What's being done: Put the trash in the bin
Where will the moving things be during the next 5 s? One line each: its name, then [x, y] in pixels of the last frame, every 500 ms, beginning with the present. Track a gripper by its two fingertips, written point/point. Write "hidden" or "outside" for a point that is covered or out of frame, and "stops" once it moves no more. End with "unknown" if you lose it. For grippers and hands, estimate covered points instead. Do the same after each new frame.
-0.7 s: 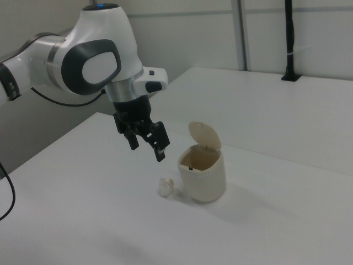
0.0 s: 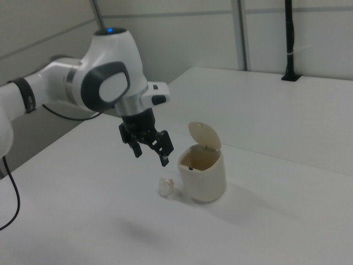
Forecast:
crumpled white paper ball: [166, 187] [166, 187] [166, 187] [166, 185] [165, 176] [165, 166] [164, 158] hidden hidden hidden hidden
gripper: [165, 164]/[141, 156] [166, 180]/[143, 174] [167, 187]/[150, 178] [169, 191]/[159, 183] [170, 185]/[163, 180] [164, 177]/[156, 174] [175, 155]/[165, 151] [191, 147]/[177, 141] [189, 150]/[168, 142] [169, 154]/[148, 145] [160, 154]/[138, 145]

